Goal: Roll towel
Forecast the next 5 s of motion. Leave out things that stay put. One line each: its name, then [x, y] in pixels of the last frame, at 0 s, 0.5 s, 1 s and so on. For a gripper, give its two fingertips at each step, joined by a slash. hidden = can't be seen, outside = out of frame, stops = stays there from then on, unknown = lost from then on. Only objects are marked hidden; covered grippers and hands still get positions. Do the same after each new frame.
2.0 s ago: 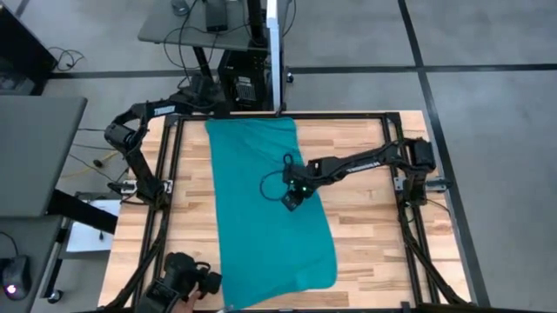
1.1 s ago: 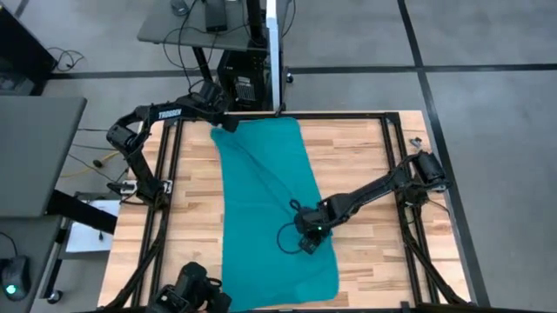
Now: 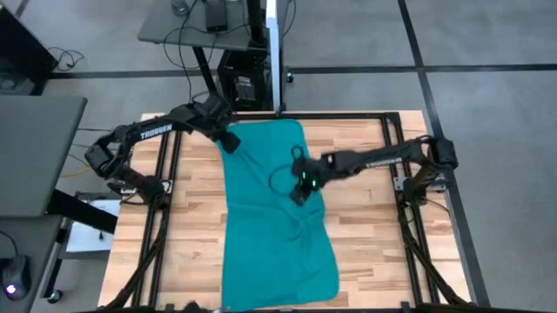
teal towel: [273, 217] [273, 217] [274, 217] [274, 217] [272, 217] [267, 217] [262, 217] [260, 217] [260, 217] [263, 217] [266, 218]
robot's left gripper: [231, 140]/[235, 143] [235, 176]/[239, 179] [223, 180]/[228, 183] [238, 174]/[243, 176] [225, 190]/[229, 193] [205, 177]/[210, 181] [218, 173]/[222, 177] [223, 161]/[228, 163] [221, 153]/[226, 155] [224, 145]/[228, 147] [223, 138]/[227, 141]
robot's right gripper: [295, 194]/[299, 190] [295, 173]/[298, 169] [303, 158]/[306, 155] [299, 158]/[302, 155] [304, 160]/[307, 156] [307, 157]/[310, 154] [298, 160]/[301, 156] [295, 203]/[297, 198] [294, 222]/[298, 218] [306, 244]/[311, 240] [309, 254]/[313, 250]

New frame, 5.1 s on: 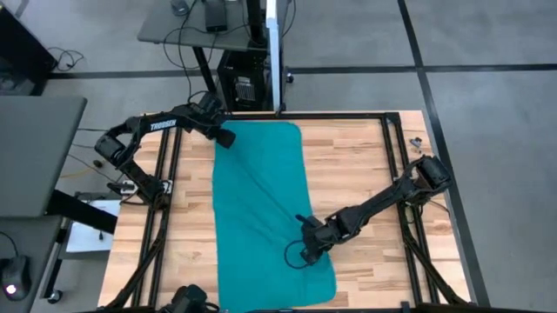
robot's left gripper: [224, 137]/[228, 140] [232, 150]/[236, 154] [254, 189]/[254, 194] [239, 211]/[239, 221] [234, 288]/[234, 298] outside [235, 282]/[240, 292] [249, 285]/[254, 293] [237, 298]/[241, 307] [239, 293]/[243, 302] [242, 304]/outside
robot's right gripper: [309, 251]/[313, 247] [316, 232]/[316, 225] [317, 232]/[317, 224] [327, 241]/[327, 227] [344, 280]/[341, 262] [346, 309]/[340, 291] [338, 301]/[336, 284] [336, 294]/[335, 277] [339, 298]/[334, 281] outside/[318, 301] outside/[314, 302]

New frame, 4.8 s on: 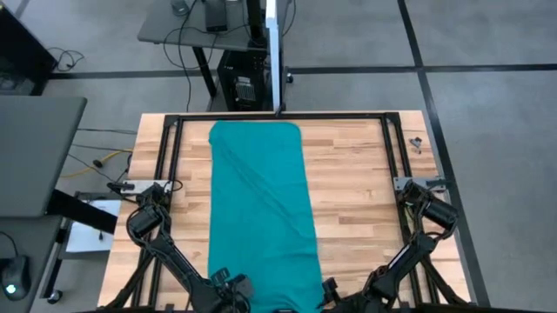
robot's left gripper: [239, 294]/[243, 303] outside outside outside outside outside outside outside outside outside outside
robot's right gripper: outside/[316, 310] outside/[312, 298] [320, 311]/[312, 296] [319, 311]/[314, 295] [319, 311]/[314, 295] [319, 311]/[313, 295] [317, 309]/[312, 293] stops

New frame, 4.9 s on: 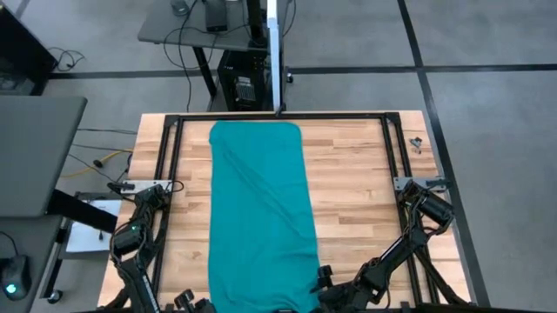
robot's right gripper: [314, 310]/[309, 293] [308, 311]/[309, 296] [304, 311]/[307, 300] outside/[309, 303] outside/[312, 309] outside outside/[312, 306] outside/[306, 306] outside/[302, 299] stops

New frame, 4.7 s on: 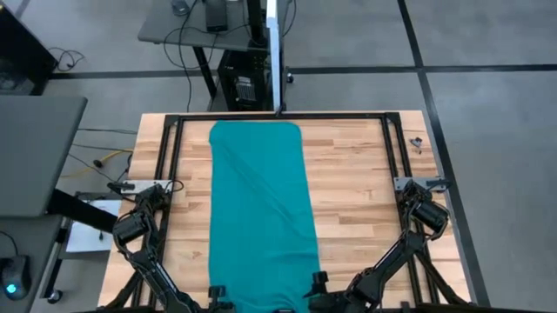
robot's left gripper: outside outside outside [225, 310]/[225, 311] [227, 311]/outside outside outside outside outside outside outside
robot's right gripper: outside/[303, 298] outside/[303, 304] outside/[306, 302] [305, 306]/[305, 305] [297, 296]/[297, 296] [299, 298]/[299, 298] [299, 298]/[299, 298] [298, 298]/[298, 298] [298, 297]/[298, 297] [298, 296]/[298, 296] [303, 294]/[303, 294]

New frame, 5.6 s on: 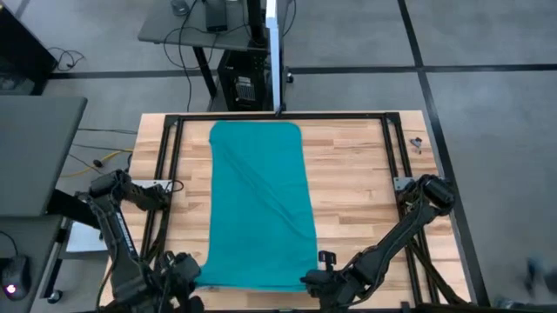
teal towel: [259, 210] [261, 218] [263, 225] [262, 229] [260, 213] [260, 205] [261, 199] [261, 194] [262, 189] [262, 187] [260, 184]
robot's left gripper: [195, 283]/[195, 283] [204, 302]/[204, 302] outside outside [192, 254]/[192, 254] [196, 216]/[196, 216] [214, 183]/[214, 183] [211, 159]/[211, 159] [212, 159]/[212, 159] [211, 149]/[211, 149] [207, 143]/[207, 143]
robot's right gripper: [312, 291]/[312, 291] [309, 275]/[309, 275] outside outside [310, 245]/[310, 245] [302, 198]/[302, 198] [302, 161]/[302, 161] [300, 154]/[300, 154] [301, 144]/[301, 144] [300, 145]/[300, 145] [300, 138]/[300, 138]

